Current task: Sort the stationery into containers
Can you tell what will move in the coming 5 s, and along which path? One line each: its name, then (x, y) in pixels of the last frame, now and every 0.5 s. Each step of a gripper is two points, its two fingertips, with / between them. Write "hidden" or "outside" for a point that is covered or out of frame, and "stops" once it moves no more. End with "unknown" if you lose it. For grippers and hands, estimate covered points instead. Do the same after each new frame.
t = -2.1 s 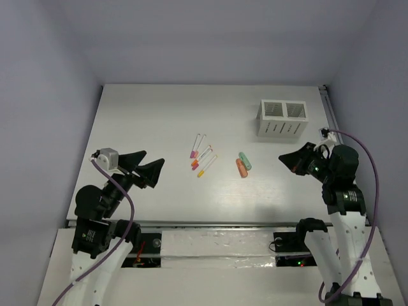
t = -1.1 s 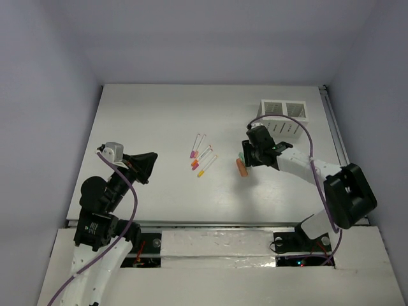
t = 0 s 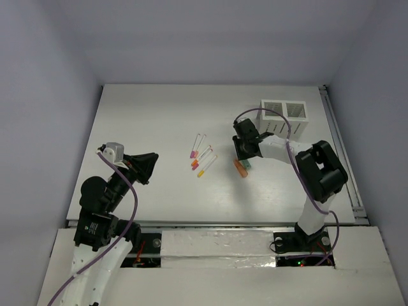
orange correction tape: (240, 168) (240, 168) (240, 168) (240, 168) (240, 168) (240, 168) (240, 168) (240, 168) (242, 155) (259, 110) (270, 105)
right gripper: (241, 160)/(247, 159) (247, 136)/(253, 136) (260, 104)/(266, 105) (268, 104)/(278, 106) (260, 114)/(279, 117) (244, 145)/(255, 146) (232, 172)/(246, 170) (232, 170)/(245, 167) (239, 156)/(246, 155) (256, 112)/(263, 114) (264, 102)/(276, 106)

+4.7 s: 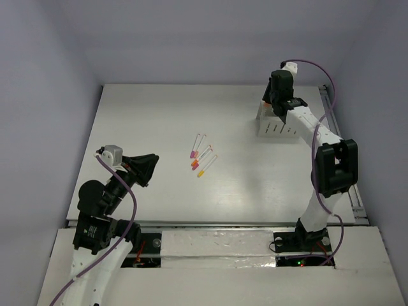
orange correction tape: (268, 100) (271, 109) (272, 113) hidden hidden hidden hidden hidden hidden hidden hidden
yellow-capped marker: (207, 166) (207, 166) (207, 166) (207, 166) (207, 166) (209, 166) (215, 166) (217, 167) (240, 141) hidden hidden
right gripper: (264, 101)/(271, 103) (264, 104)/(281, 107) (246, 125)/(262, 128) (218, 158)/(228, 159) (208, 168)/(219, 168) (208, 166)/(216, 167) (212, 166)/(217, 165) (214, 165)/(219, 164) (238, 141)/(242, 142) (279, 118)/(283, 120) (289, 113)/(293, 114)

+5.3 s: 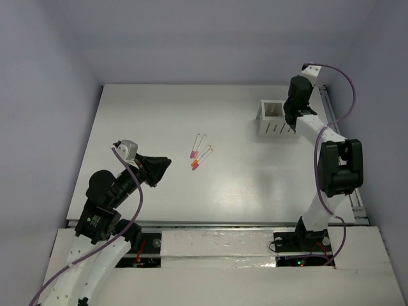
mauve-capped marker: (202, 159) (202, 159) (202, 159) (202, 159) (202, 159) (206, 159) (213, 159) (214, 159) (256, 125) hidden hidden
right gripper: (286, 113)/(289, 115) (285, 113)/(295, 116) (247, 135)/(256, 137) (204, 161)/(213, 162) (202, 162)/(212, 164) (204, 162)/(212, 163) (210, 163)/(215, 163) (211, 161)/(216, 160) (252, 129)/(256, 131) (283, 112)/(287, 114) (285, 115)/(292, 117)

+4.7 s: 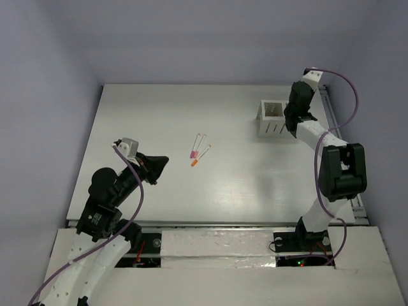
right gripper: (286, 113)/(289, 115) (284, 115)/(293, 118) (278, 111)/(287, 115) (211, 154)/(221, 156) (203, 157)/(213, 158) (203, 156)/(211, 157) (206, 155)/(211, 155) (227, 145)/(231, 144) (260, 129)/(264, 129) (293, 112)/(296, 114) (287, 112)/(294, 114)

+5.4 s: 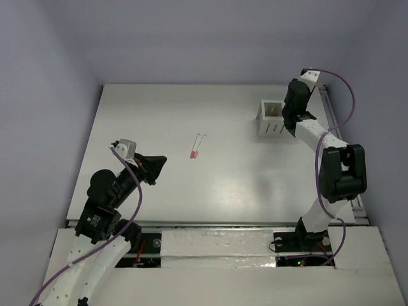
peach-capped marker: (200, 146) (200, 146) (200, 146) (202, 146) (207, 146) (214, 145) hidden hidden hidden hidden (296, 117)
right gripper: (284, 113)/(294, 116) (230, 127)/(239, 129) (199, 148)/(208, 149) (199, 146)/(206, 146) (203, 146)/(208, 145) (211, 144)/(216, 143) (263, 121)/(267, 122) (285, 110)/(290, 112) (284, 109)/(291, 112) (270, 109)/(278, 112) (208, 135)/(217, 135)

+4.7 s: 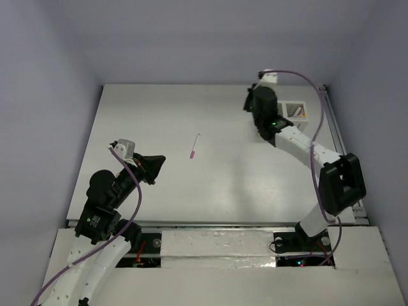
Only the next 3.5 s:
pink-capped marker: (195, 146) (195, 146) (199, 145) (205, 145) (263, 104) hidden (290, 114) (290, 114)
left gripper: (164, 156)/(166, 158) (164, 156)/(166, 158) (164, 156)/(166, 158) (164, 156)/(166, 158) (162, 155)/(170, 160) (159, 154)/(174, 160) (157, 153)/(176, 161) (155, 151)/(176, 160)
right gripper: (244, 110)/(253, 112) (190, 148)/(200, 147) (196, 147)/(202, 147) (203, 147)/(207, 147) (259, 109)/(263, 110) (286, 102)/(290, 105) (288, 104)/(304, 111) (287, 101)/(301, 117)

